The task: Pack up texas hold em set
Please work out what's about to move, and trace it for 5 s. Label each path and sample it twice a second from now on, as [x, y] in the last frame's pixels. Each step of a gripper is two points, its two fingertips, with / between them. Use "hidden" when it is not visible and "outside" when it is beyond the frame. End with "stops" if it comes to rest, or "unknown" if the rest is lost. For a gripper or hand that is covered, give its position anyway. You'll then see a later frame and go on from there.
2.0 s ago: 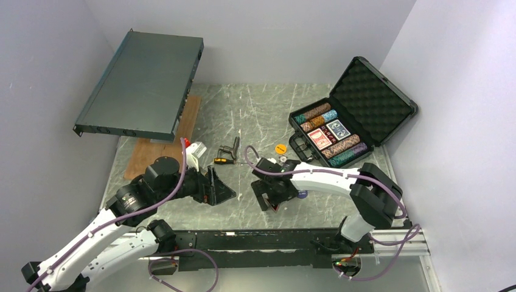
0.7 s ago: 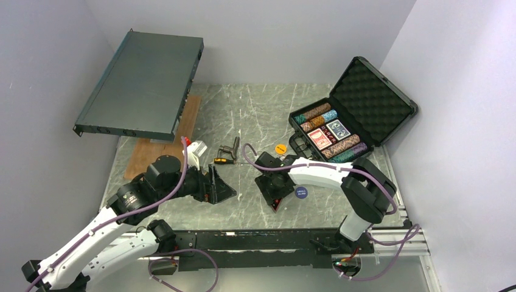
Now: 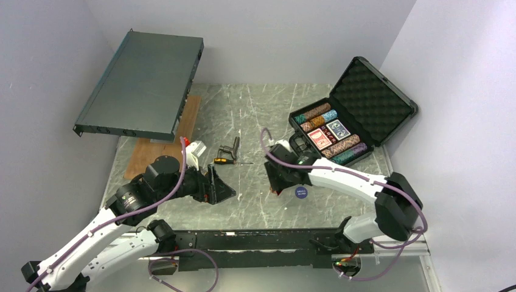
black and red triangular button: [278, 189] [322, 135] [336, 128] stops
clear round dealer button: hidden [318, 180] [318, 180] [318, 180] [318, 180] [318, 180] [318, 180] [318, 180] [318, 180] [318, 180] [311, 162]
robot's left gripper: [220, 187]/[235, 191] [218, 187]/[234, 192] [220, 188]/[236, 193] [223, 191]/[239, 196] [226, 188]/[243, 194] [226, 184]/[242, 190] [225, 181]/[240, 188] [232, 183]/[247, 189] stops
robot's right gripper: [274, 186]/[289, 181] [322, 132]/[336, 138] [331, 125]/[344, 126] [337, 126]/[350, 125] [333, 129]/[346, 125] [330, 125]/[351, 120] [299, 140]/[321, 141] [306, 178]/[327, 187] [312, 176]/[329, 187] [313, 175]/[325, 182] [302, 159]/[315, 163]

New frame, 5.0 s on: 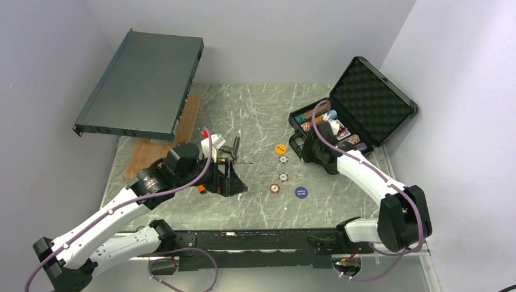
clear round dealer button: [310, 160] [316, 141] [318, 138] [318, 139] hidden [318, 139] stops
blue small blind button: [301, 192] [301, 192] [301, 192] [301, 192] [301, 192] [301, 192] [301, 192] [300, 192] [301, 181] [305, 149] [307, 126]
robot's right gripper: [304, 154]/[316, 158] [313, 129]/[325, 133] [313, 131]/[325, 135] [309, 132]/[325, 137] [277, 157]/[297, 154] [290, 188]/[310, 189] [294, 192]/[311, 193] [295, 192]/[306, 192] [295, 187]/[306, 188] [311, 146]/[321, 148] [327, 140]/[330, 140]

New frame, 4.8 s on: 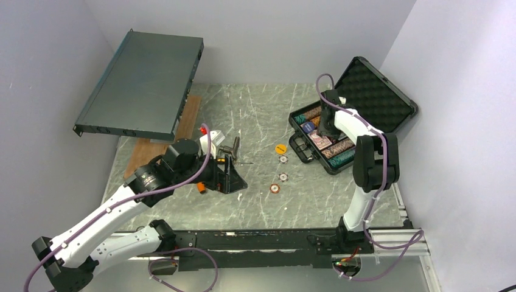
robot's right gripper: [324, 137]/[331, 138] [315, 132]/[326, 135] [303, 123]/[312, 131] [303, 117]/[309, 124] [305, 120]/[311, 127] [303, 122]/[308, 127] [303, 121]/[306, 125] [302, 118]/[311, 123] [300, 118]/[308, 121] stops

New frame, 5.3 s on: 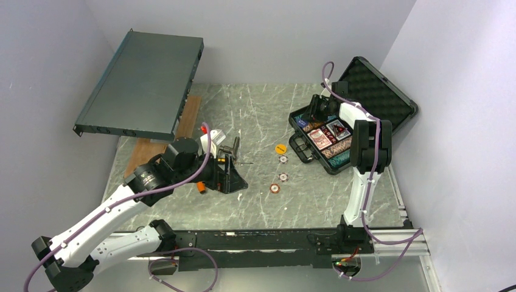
blue small blind button: [302, 123] [302, 123] [302, 123] [303, 123] [305, 125] [316, 135] [327, 147] [323, 145] hidden hidden hidden
robot's right gripper: [301, 119]/[305, 120] [301, 119]/[305, 121] [303, 119]/[306, 121] [302, 122]/[305, 123] [302, 123]/[303, 123] [328, 132]/[328, 132] [328, 145]/[328, 146] [322, 142]/[323, 143] [324, 140]/[333, 145] [269, 144]/[288, 140] [268, 153]/[286, 148]

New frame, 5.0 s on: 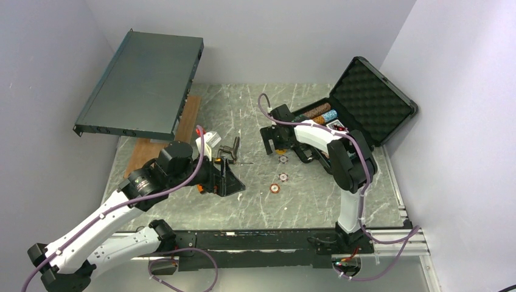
yellow big blind button: [281, 149] [281, 149] [281, 149] [284, 145] [302, 137] [323, 142] stops
robot's right gripper: [268, 153]/[287, 148] [272, 152]/[287, 147] [275, 150]/[284, 147] [275, 148]/[284, 145] [307, 130]/[316, 130] [319, 139]/[329, 140] [319, 143]/[327, 144] [315, 137]/[333, 139] [315, 136]/[333, 141] [311, 137]/[328, 141] [298, 138]/[319, 141]

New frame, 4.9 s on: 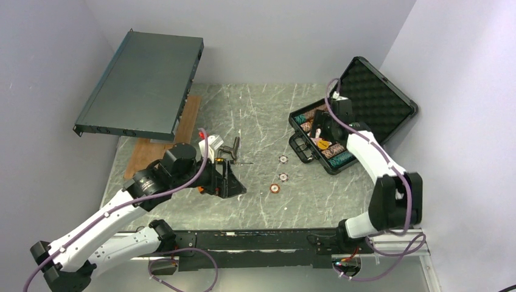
robot's left gripper: [230, 183]/[246, 189] [254, 188]/[276, 195] [267, 187]/[286, 195] [268, 186]/[282, 192] [270, 186]/[279, 191] [263, 188]/[270, 191] [257, 169]/[265, 172] [254, 160]/[259, 166] [253, 160]/[259, 166] [254, 162]/[259, 168] [254, 164]/[258, 168]
robot's right gripper: [311, 134]/[331, 138] [306, 161]/[328, 168] [317, 158]/[338, 168] [315, 162]/[336, 172] [315, 163]/[336, 172] [316, 161]/[337, 170] [289, 166]/[308, 172] [269, 157]/[280, 164] [259, 158]/[265, 161] [255, 162]/[257, 163] [256, 164]/[257, 164]

